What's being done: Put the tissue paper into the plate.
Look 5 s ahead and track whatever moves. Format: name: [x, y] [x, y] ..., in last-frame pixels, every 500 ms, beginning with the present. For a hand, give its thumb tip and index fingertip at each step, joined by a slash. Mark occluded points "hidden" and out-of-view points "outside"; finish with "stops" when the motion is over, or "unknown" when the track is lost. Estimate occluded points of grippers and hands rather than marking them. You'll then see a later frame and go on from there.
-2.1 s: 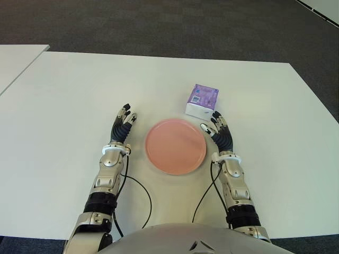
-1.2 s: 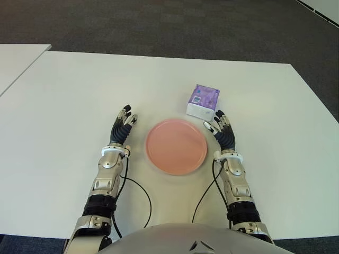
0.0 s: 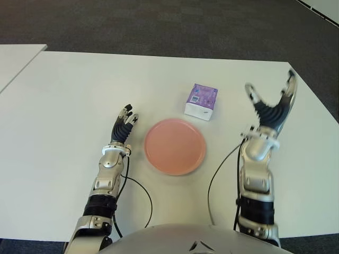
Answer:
right robot hand: [247, 85]/[291, 71] [233, 62]/[276, 32] [211, 50]/[240, 14] [203, 66]/[222, 34] [195, 82]/[204, 54] [193, 93]/[199, 67] [196, 95]/[203, 71] [198, 96]/[206, 75] [195, 99]/[202, 77] [191, 101]/[197, 78] [186, 103]/[189, 79]

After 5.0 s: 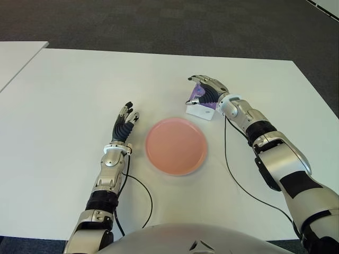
purple tissue pack: [202, 102] [202, 102] [202, 102] [203, 102] [203, 102] [204, 102] [206, 102] [209, 101] stops
right robot hand: [186, 103]/[189, 79] [187, 108]/[189, 83] [190, 111]/[190, 87] [192, 114]/[191, 90] [192, 115]/[192, 91] [193, 115]/[193, 91] [194, 114]/[195, 91] [196, 113]/[199, 89] [197, 112]/[200, 89] stops

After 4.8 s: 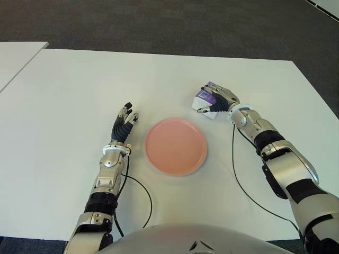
right robot hand: [198, 111]/[201, 88] [198, 111]/[202, 88] [199, 109]/[203, 87] [199, 108]/[204, 87] [196, 110]/[202, 88] [195, 112]/[201, 90] [195, 113]/[201, 91] [195, 114]/[202, 91] [194, 117]/[200, 93] stops

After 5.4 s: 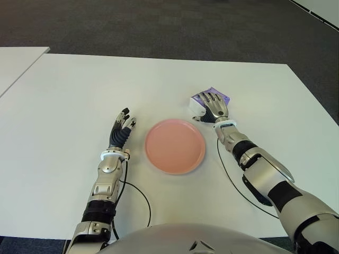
purple tissue pack: [209, 105] [211, 106] [212, 107] [212, 108] [211, 110] [210, 111] [210, 112] [211, 112] [211, 113] [211, 112] [216, 108]
right robot hand: [193, 119]/[198, 94] [194, 116]/[202, 95] [193, 114]/[204, 95] [192, 115]/[204, 97] [192, 117]/[203, 100] [192, 121]/[202, 102] [192, 122]/[201, 102] [193, 122]/[202, 102] [193, 122]/[202, 102] [190, 121]/[200, 101] [189, 116]/[196, 97]

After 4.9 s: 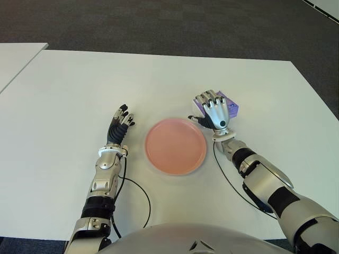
purple tissue pack: [216, 108] [218, 101] [221, 94] [224, 87] [219, 86] [189, 95] [162, 121] [156, 126] stops
right robot hand: [189, 117]/[196, 97] [190, 111]/[197, 91] [191, 105]/[198, 85] [192, 99]/[200, 78] [187, 98]/[194, 77] [160, 114]/[163, 90] [151, 130]/[153, 104] [149, 139]/[149, 113] [150, 145]/[148, 120] [152, 143]/[151, 119] [160, 134]/[163, 108]

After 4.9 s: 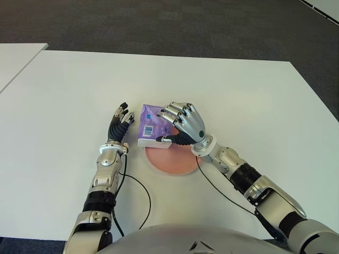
right robot hand: [156, 139]/[157, 115] [175, 111]/[185, 83] [207, 78]/[230, 52] [221, 71]/[241, 60] [220, 87]/[234, 77] [215, 106]/[226, 94] [211, 125]/[217, 111] [216, 133]/[215, 118] [219, 136]/[214, 122] [221, 135]/[215, 120] [221, 134]/[215, 120]

